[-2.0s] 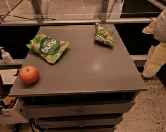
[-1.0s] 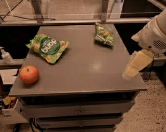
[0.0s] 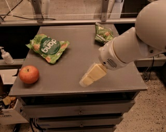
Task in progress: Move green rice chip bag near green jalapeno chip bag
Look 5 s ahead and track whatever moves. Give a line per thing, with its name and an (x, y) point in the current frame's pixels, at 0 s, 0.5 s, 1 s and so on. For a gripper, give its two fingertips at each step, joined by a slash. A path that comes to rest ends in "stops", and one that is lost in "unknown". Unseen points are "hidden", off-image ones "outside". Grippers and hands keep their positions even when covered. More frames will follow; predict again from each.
green dang rice chip bag: (48, 48) (48, 48) (48, 48) (48, 48) (48, 48) (46, 48) (41, 47) (39, 47) stops
robot gripper: (82, 84)/(99, 49) (80, 82)/(98, 49) (75, 77)/(94, 46) (65, 70)/(83, 46) (55, 66)/(72, 45) (47, 62)/(64, 43) (38, 58)/(55, 41) (35, 55)/(52, 39) (34, 53)/(50, 37) (33, 51)/(50, 36) (32, 52)/(49, 36)

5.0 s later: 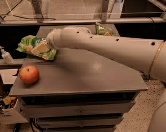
green dang rice chip bag: (39, 47) (38, 47) (37, 47) (38, 48) (38, 48) (53, 46) (70, 45) (84, 45) (90, 43) (98, 40) (104, 38)
green jalapeno chip bag: (104, 35) (104, 35) (104, 35) (104, 35) (104, 35) (104, 35) (104, 35) (104, 35) (104, 34) (106, 33) (110, 31)
robot gripper: (32, 52)/(49, 36) (28, 54)/(45, 38) (27, 55)/(43, 40) (31, 53)/(42, 42) (35, 51)/(40, 45) (49, 47)/(54, 42) (67, 44)/(72, 40) (82, 43)/(86, 39) (88, 41)/(92, 37) (96, 37)/(99, 34) (102, 35)/(105, 32)

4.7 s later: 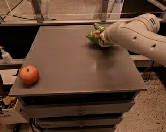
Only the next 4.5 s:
green dang rice chip bag: (102, 38) (105, 37) (105, 38) (104, 38) (103, 39) (103, 40) (104, 40) stops
green jalapeno chip bag: (108, 31) (112, 31) (113, 30) stops
robot gripper: (100, 35)/(103, 32) (103, 35)/(106, 32) (103, 35)/(107, 32) (102, 36)/(105, 33) (100, 37)/(104, 33) (99, 40)/(108, 31) (97, 43)/(113, 29) (99, 45)/(120, 28) (111, 46)/(135, 31) (119, 46)/(145, 34)

